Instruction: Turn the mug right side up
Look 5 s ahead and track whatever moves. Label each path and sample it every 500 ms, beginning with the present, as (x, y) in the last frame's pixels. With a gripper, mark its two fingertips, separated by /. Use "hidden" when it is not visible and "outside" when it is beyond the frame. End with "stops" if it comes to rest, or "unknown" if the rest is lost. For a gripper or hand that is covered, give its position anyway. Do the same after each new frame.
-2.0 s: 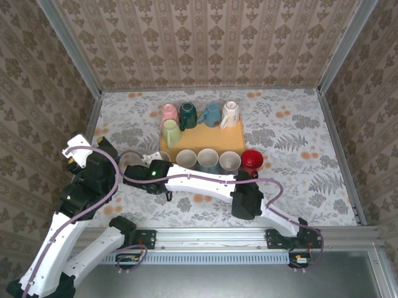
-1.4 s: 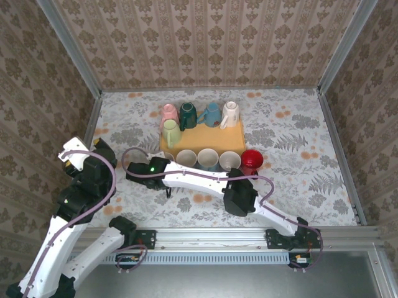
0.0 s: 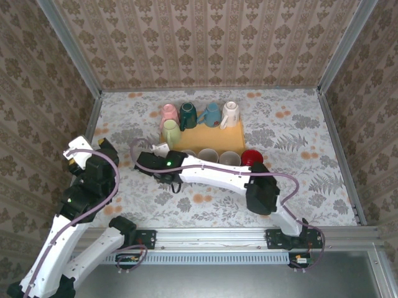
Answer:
white mug: (230, 115) (230, 115) hidden hidden (230, 115) (230, 115) (230, 115) (230, 115) (233, 111) (238, 98) (234, 96)
robot's left gripper: (79, 156)/(99, 142) (89, 150)/(111, 139) (99, 148)/(121, 139) (103, 147)/(124, 139) (107, 146)/(129, 139) (109, 146)/(130, 139) (109, 146)/(130, 139) (114, 145)/(134, 139) (114, 145)/(135, 139) (120, 143)/(142, 139) (168, 131)/(181, 134)
robot's right gripper: (165, 170)/(173, 167) (189, 141)/(200, 140) (222, 119)/(232, 122) (221, 118)/(229, 121) (224, 115)/(232, 119) (226, 118)/(232, 120) (232, 123)/(241, 126) (230, 123)/(237, 124) (231, 122)/(233, 123) (237, 120)/(239, 120) (225, 113)/(226, 114)

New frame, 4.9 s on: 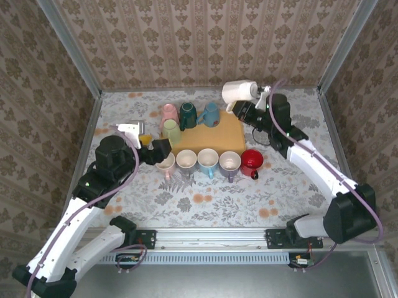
white mug: (239, 93) (220, 102) (210, 104) (208, 106) (197, 122) (187, 151) (177, 181) (171, 190) (168, 193) stops
robot's left gripper: (151, 137)/(169, 139) (192, 128)/(196, 127) (197, 122)/(197, 123) (199, 122)/(199, 121) (186, 136)/(187, 136) (174, 170)/(176, 171) (169, 195)/(172, 196) (162, 201)/(165, 203) (158, 203)/(161, 204) (156, 202)/(163, 205) (156, 201)/(164, 204)
robot's right gripper: (233, 105)/(235, 106) (213, 116)/(214, 116) (205, 119)/(205, 120) (202, 123)/(202, 123) (213, 127)/(219, 127) (223, 137)/(238, 136) (222, 141)/(239, 139) (221, 142)/(237, 140) (219, 142)/(236, 140) stops

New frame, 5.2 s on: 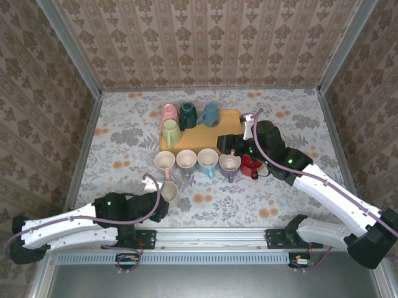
light green mug: (172, 132) (172, 132) (172, 132) (172, 132) (172, 132) (179, 121) (188, 107) (197, 100) (204, 103) (210, 114) (224, 152)
robot's left gripper: (157, 202)/(165, 205) (157, 182)/(168, 185) (164, 137)/(178, 138) (163, 138)/(174, 138) (168, 139)/(171, 139) (165, 140)/(167, 140) (178, 116)/(179, 115) (200, 110)/(200, 109) (204, 117)/(204, 117) (199, 128)/(199, 128) (166, 123)/(180, 127)
robot's right gripper: (219, 138)/(235, 137) (220, 138)/(237, 137) (221, 140)/(237, 139) (229, 139)/(245, 138) (230, 140)/(245, 139) (229, 141)/(245, 140) (225, 134)/(237, 134) (209, 118)/(214, 123) (210, 115)/(210, 117) (216, 126)/(216, 126) (226, 161)/(228, 160)

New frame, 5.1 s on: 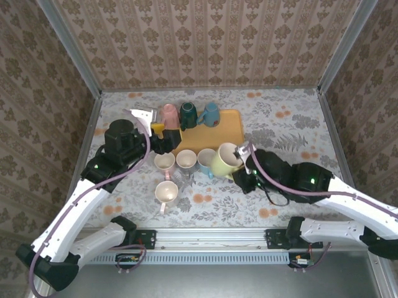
light green mug: (227, 161) (254, 188) (258, 192) stops
pink mug with lettering: (169, 117) (169, 117) (169, 117) (169, 117) (169, 117) (169, 117) (169, 117) (169, 117) (168, 117) (164, 106) (169, 98)
robot's left gripper: (164, 126)/(180, 130) (159, 132)/(176, 137) (157, 131)/(175, 137) (157, 131)/(175, 137) (157, 131)/(175, 136) (157, 127)/(174, 128) (154, 118)/(167, 118) (161, 123)/(168, 123) (164, 123)/(166, 123) (157, 118)/(159, 118) (165, 110)/(167, 110)
robot's right gripper: (234, 172)/(237, 170) (262, 202)/(264, 200) (263, 205)/(266, 204) (259, 204)/(264, 204) (251, 203)/(268, 199) (237, 181)/(255, 176) (225, 167)/(242, 160) (231, 163)/(248, 156) (235, 164)/(251, 157) (237, 164)/(254, 157) (232, 157)/(247, 154)

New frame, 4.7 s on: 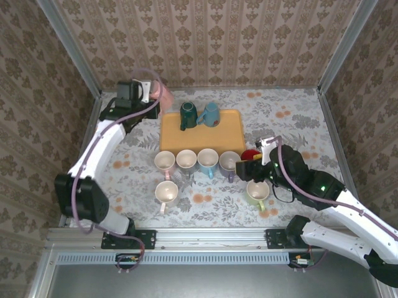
pink mug with lettering: (161, 97) (175, 99) (189, 100) (198, 104) (199, 105) (209, 116) (212, 159) (205, 184) (198, 195) (193, 196) (188, 197)
robot's left gripper: (155, 106)/(157, 106) (182, 122)/(183, 121) (192, 114)/(192, 114) (199, 120)/(198, 120) (199, 121)/(199, 121) (199, 129)/(200, 129) (162, 128)/(176, 129) (148, 137)/(165, 138) stops
robot's right gripper: (237, 163)/(254, 157) (219, 152)/(232, 151) (214, 129)/(220, 134) (209, 123)/(213, 128) (207, 117)/(208, 118) (214, 126)/(215, 127) (222, 169)/(224, 167) (213, 205)/(215, 203) (206, 203)/(208, 200) (201, 206)/(203, 203) (197, 208)/(203, 202)

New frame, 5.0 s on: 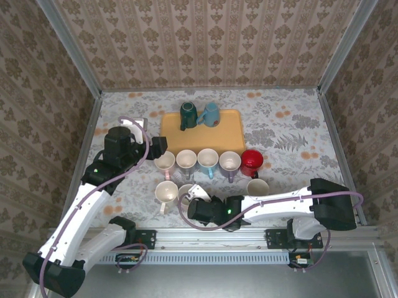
dark green mug: (188, 115) (188, 115) (188, 115) (188, 115) (188, 115) (187, 115) (179, 100) (183, 99) (189, 102) (196, 107) (200, 111)
robot's left gripper: (147, 137)/(164, 138) (148, 137)/(165, 139) (157, 138)/(173, 139) (174, 118)/(189, 119) (180, 123)/(189, 124) (182, 122)/(184, 123) (173, 113)/(175, 113) (185, 116)/(187, 115) (191, 118)/(191, 117) (196, 121)/(196, 121) (192, 130)/(194, 131)
robot's right gripper: (197, 208)/(203, 202) (195, 208)/(207, 197) (203, 199)/(218, 184) (217, 173)/(235, 163) (224, 173)/(242, 162) (226, 175)/(243, 163) (229, 174)/(246, 163) (214, 153)/(229, 150) (202, 128)/(207, 133) (201, 120)/(202, 121) (211, 131)/(213, 131)

